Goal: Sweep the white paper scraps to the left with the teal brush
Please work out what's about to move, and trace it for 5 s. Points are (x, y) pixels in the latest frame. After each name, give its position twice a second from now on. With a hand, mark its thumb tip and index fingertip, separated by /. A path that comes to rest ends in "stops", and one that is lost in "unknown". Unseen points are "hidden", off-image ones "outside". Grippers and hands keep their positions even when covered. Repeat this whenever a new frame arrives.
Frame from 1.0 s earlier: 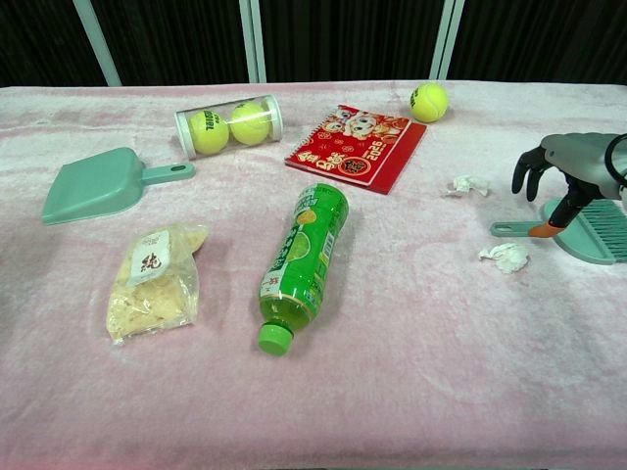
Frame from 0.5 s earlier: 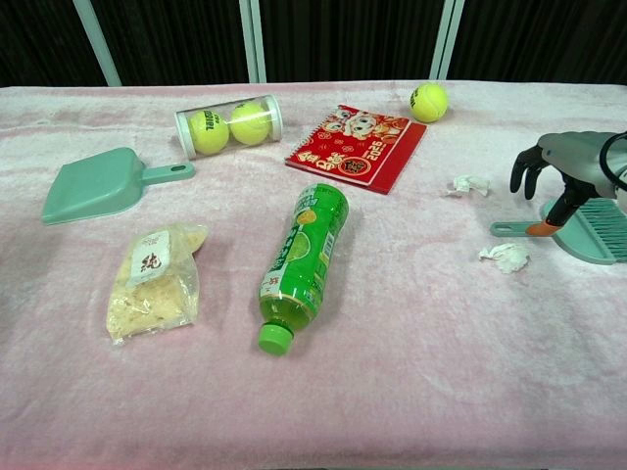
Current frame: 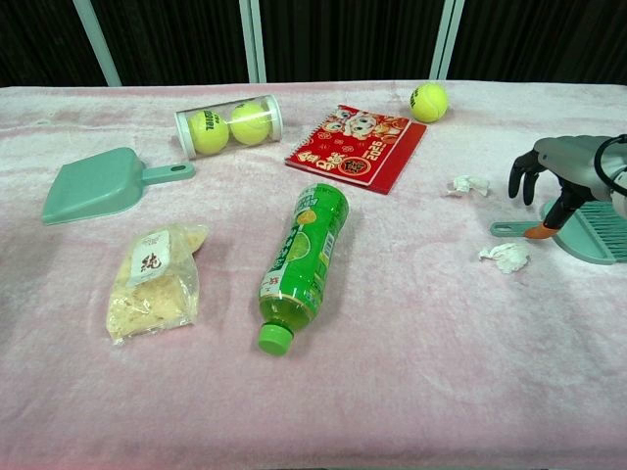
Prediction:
teal hand brush: (578, 231) (578, 231) (578, 231) (577, 229) (580, 220) (589, 232) (569, 249) (494, 219) (458, 155) (502, 111) (542, 141)
crumpled white paper scrap: (506, 257) (506, 257) (506, 257) (506, 257) (506, 257) (506, 257) (502, 256) (483, 252) (447, 241) (440, 236) (440, 236)
robot hand with orange thumb tip: (526, 234)/(512, 195) (525, 242)/(514, 208) (522, 238)/(517, 215) (518, 229)/(519, 212) (529, 204)/(535, 190) (550, 200)/(562, 188) (530, 207)/(541, 196) (461, 174)/(474, 164) (440, 101)/(454, 90) (486, 58)/(500, 46) (516, 102)/(527, 94)

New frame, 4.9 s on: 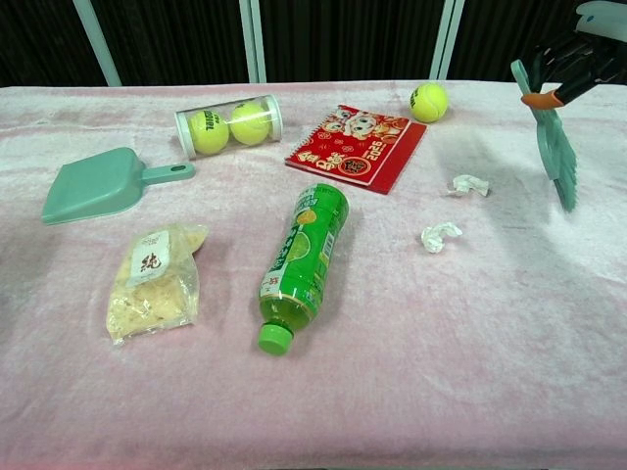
teal hand brush: (551, 138) (508, 153) (454, 158) (408, 139) (462, 165) (524, 174) (566, 192) (566, 221) (551, 228) stops
crumpled white paper scrap: (440, 236) (440, 236) (440, 236) (414, 241) (408, 242) stops
crumpled white paper scrap: (469, 185) (469, 185) (445, 191) (389, 186) (361, 194) stops
robot hand with orange thumb tip: (523, 99)/(535, 91) (485, 114)/(495, 105) (434, 115)/(444, 106) (391, 87)/(403, 75) (438, 120)/(448, 110) (487, 145)/(496, 135) (520, 175)/(527, 164) (517, 209)/(505, 181) (520, 200)/(480, 138) (547, 171)/(508, 96) outside

